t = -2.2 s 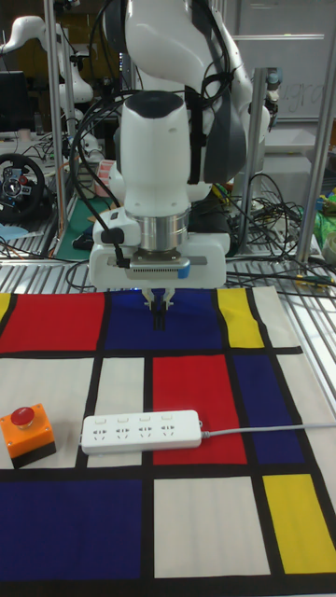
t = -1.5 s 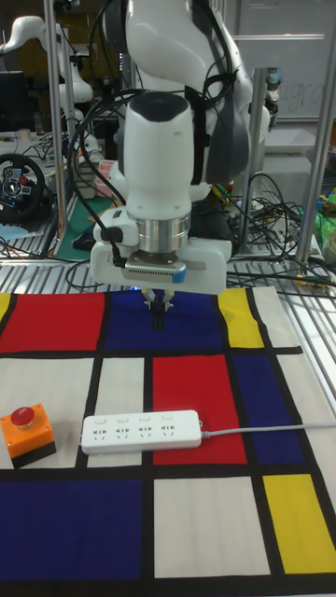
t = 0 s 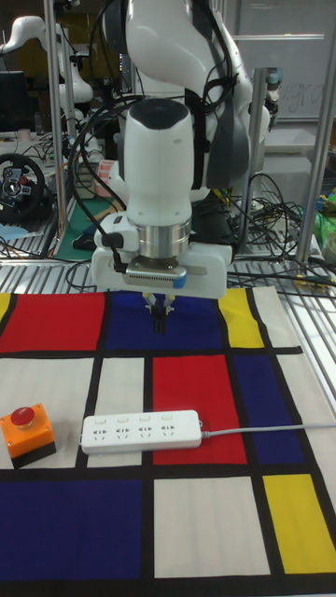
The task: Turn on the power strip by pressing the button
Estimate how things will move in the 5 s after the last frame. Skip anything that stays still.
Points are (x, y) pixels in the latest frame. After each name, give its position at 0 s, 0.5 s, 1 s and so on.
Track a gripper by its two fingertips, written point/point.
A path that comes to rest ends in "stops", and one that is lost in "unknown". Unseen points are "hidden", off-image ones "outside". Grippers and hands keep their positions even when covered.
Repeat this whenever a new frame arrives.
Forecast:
robot gripper: (156, 333)/(162, 333) (153, 341)/(159, 342) (150, 350)/(156, 350) (148, 357)/(154, 358) (150, 360)/(155, 361) (151, 361)/(157, 361) (152, 360)/(158, 360) stops

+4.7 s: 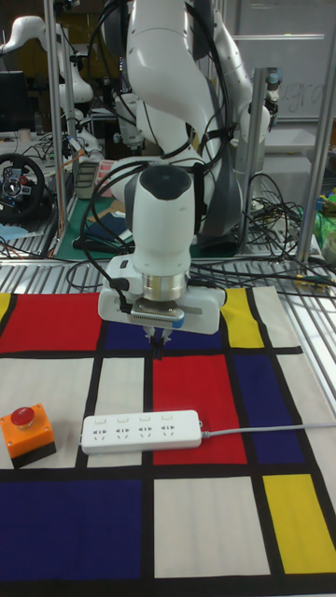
robot gripper: (154, 359)/(160, 360) (155, 361)/(160, 361) (156, 363)/(161, 363) (158, 367)/(163, 367) (163, 376)/(168, 376) (166, 381)/(172, 381) (167, 381)/(172, 381) (167, 381)/(173, 381) (168, 392)/(174, 393) (169, 404)/(175, 404) (170, 413)/(175, 414)

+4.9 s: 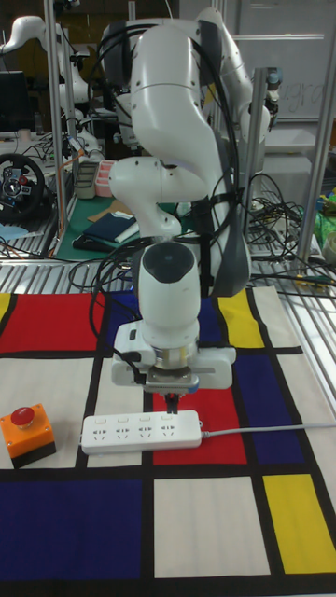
robot gripper: (170, 413)/(175, 413) (168, 414)/(173, 414) (166, 415)/(171, 415) (163, 416)/(169, 416) stops

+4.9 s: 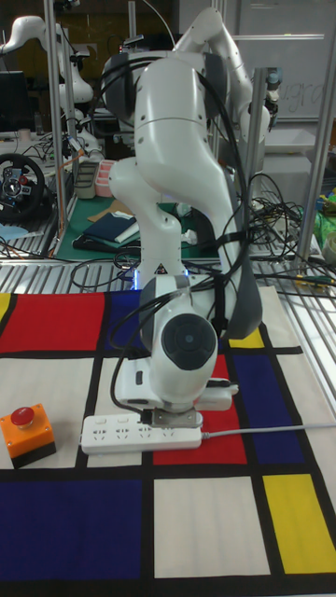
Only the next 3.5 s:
robot gripper: (164, 418)/(169, 418) (164, 416)/(169, 416) (165, 409)/(170, 409) (165, 401)/(170, 401) (164, 389)/(170, 389) (163, 373)/(169, 373) (161, 358)/(167, 358) (159, 346)/(165, 346)

